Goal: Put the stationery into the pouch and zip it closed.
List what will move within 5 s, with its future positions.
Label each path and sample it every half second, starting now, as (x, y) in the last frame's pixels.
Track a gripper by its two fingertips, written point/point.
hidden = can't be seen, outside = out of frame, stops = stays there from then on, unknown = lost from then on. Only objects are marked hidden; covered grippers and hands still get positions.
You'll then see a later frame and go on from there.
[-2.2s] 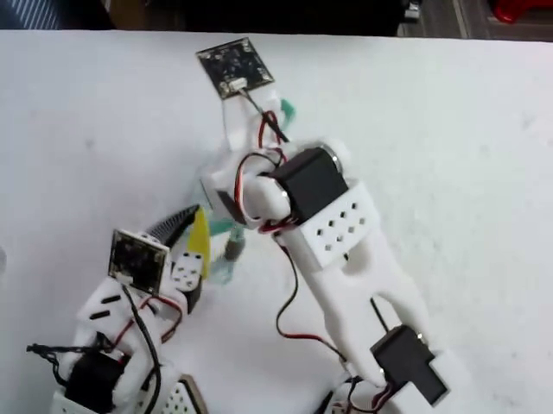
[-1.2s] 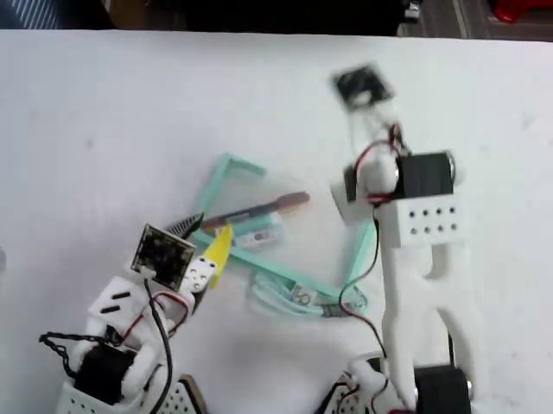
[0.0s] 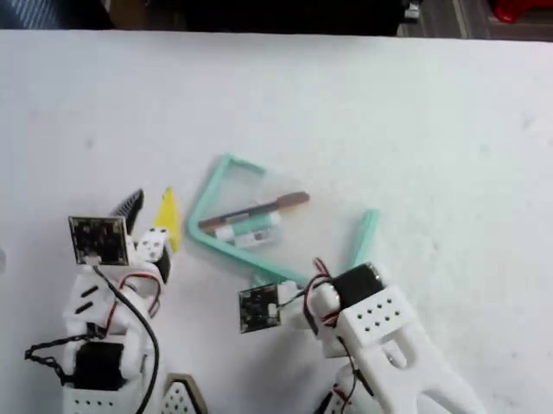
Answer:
clear zip pouch with mint trim: (282, 226) (282, 226) (282, 226) (282, 224) (275, 205) (262, 186) (254, 180) (250, 181) (246, 182) (242, 185) (237, 190)
brown pen: (255, 210) (255, 210) (255, 210) (254, 210) (243, 195) (233, 186) hidden hidden hidden hidden (237, 216)
mint and white glue stick: (248, 226) (248, 226) (248, 226) (247, 226) (238, 209) (229, 196) (218, 188) hidden hidden hidden (246, 237)
small white eraser: (257, 238) (257, 238) (257, 238) (257, 237) hidden (241, 210) hidden hidden hidden hidden hidden
left gripper: (141, 188)/(169, 187) (143, 190)/(170, 189) (143, 190)/(170, 189) (142, 197)/(169, 193) (157, 204)/(185, 205) (205, 222)/(237, 243) (213, 208)/(256, 236) (218, 210)/(250, 227) (223, 212)/(245, 218) (223, 211)/(238, 212) (214, 206)/(228, 210)
right gripper: (287, 309)/(292, 285) (288, 308)/(292, 286) (289, 301)/(292, 291) (286, 278)/(289, 271) (273, 209)/(278, 202) (269, 178)/(275, 171) (260, 172)/(267, 165) (249, 162)/(257, 156) (238, 153)/(247, 146) (251, 134)/(261, 128) (299, 102)/(310, 98)

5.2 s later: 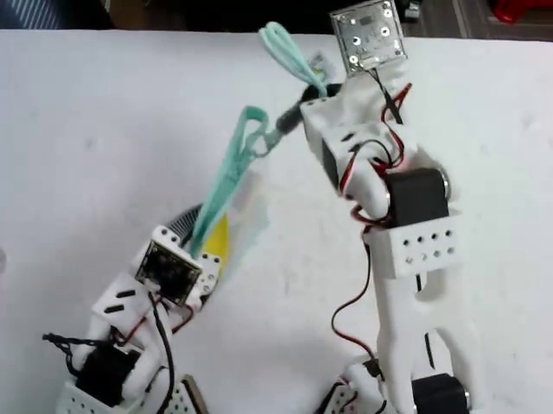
clear zip pouch with mint trim: (235, 191) (234, 190) (234, 188) (237, 189) (238, 189) (234, 186) (230, 184) (233, 177) (242, 168) (251, 159) (257, 165)
brown pen: (237, 216) (238, 216) (240, 216) (241, 215) (242, 215) hidden hidden hidden hidden (235, 147) (236, 157)
mint and white glue stick: (246, 237) (247, 237) (247, 237) (248, 235) (247, 236) (243, 238) (240, 241) (236, 229) (231, 207) (226, 185) (227, 184)
left gripper: (210, 204)/(225, 210) (206, 205)/(223, 208) (202, 206)/(221, 206) (203, 207)/(221, 207) (204, 208)/(221, 208) (203, 209)/(220, 210) (202, 209)/(220, 212) (194, 207)/(216, 211) (180, 203)/(211, 210) (166, 199)/(206, 209) (161, 196)/(205, 208)
right gripper: (319, 90)/(330, 86) (298, 59)/(309, 55) (287, 40)/(298, 36) (315, 67)/(326, 64) (318, 93)/(329, 90) (283, 117)/(293, 113) (248, 141)/(258, 137) (241, 140)/(251, 136) (253, 122)/(263, 118) (266, 104)/(276, 100) (284, 113)/(295, 110)

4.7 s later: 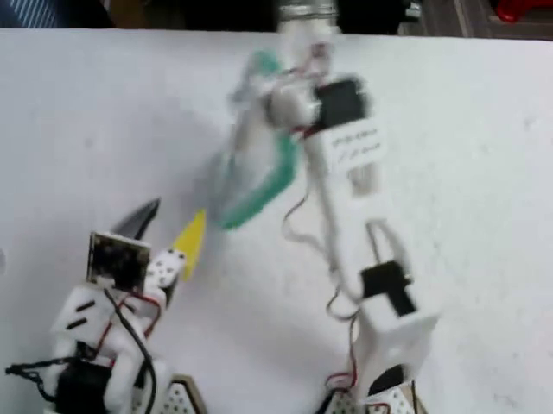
clear zip pouch with mint trim: (255, 155) (259, 172) (262, 188) (264, 198) stops
brown pen: (235, 147) (237, 164) (238, 182) (239, 192) (238, 197) stops
mint and white glue stick: (225, 177) (229, 189) (234, 201) (237, 209) stops
left gripper: (160, 198)/(204, 209) (162, 196)/(206, 207) (165, 194)/(207, 206) (166, 192)/(208, 205) (166, 192)/(208, 205) (124, 179)/(171, 185) (96, 222)/(152, 223) (68, 264)/(134, 260) (40, 306)/(115, 298) (90, 290)/(142, 288) (139, 274)/(169, 278)
right gripper: (270, 97)/(281, 93) (294, 124)/(304, 121) (317, 152)/(327, 150) (333, 168)/(343, 166) (333, 189)/(372, 194) (393, 123)/(423, 125) (394, 182)/(417, 182) (395, 241)/(411, 239) (396, 299)/(404, 296) (376, 276)/(384, 273) (357, 252)/(364, 249)

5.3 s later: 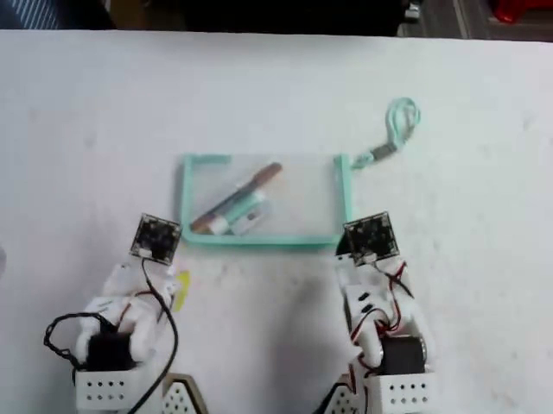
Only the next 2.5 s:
right gripper: (345, 238)/(353, 235) (343, 255)/(351, 252) (342, 273)/(350, 269) stops

